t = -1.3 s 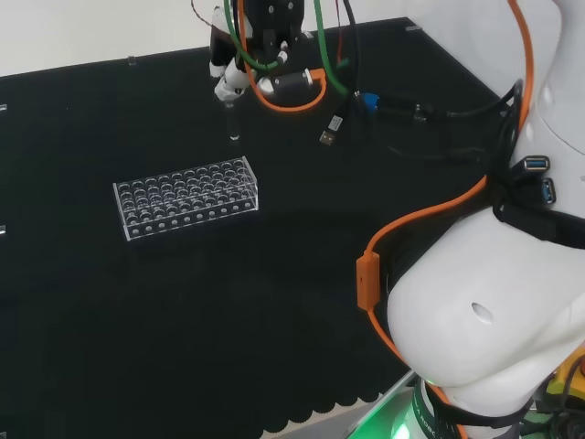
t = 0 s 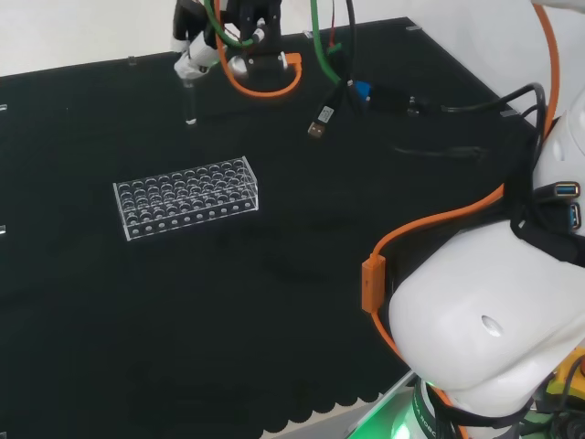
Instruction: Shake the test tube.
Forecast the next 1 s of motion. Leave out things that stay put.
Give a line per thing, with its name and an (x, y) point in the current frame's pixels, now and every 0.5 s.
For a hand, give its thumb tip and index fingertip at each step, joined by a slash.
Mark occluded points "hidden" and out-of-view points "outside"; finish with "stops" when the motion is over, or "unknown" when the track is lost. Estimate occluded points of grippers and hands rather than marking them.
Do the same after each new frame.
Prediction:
clear test tube: (189, 97) (207, 107) (241, 104)
robot hand: (184, 73)/(186, 59) (199, 84)/(200, 70) (233, 82)/(233, 69)

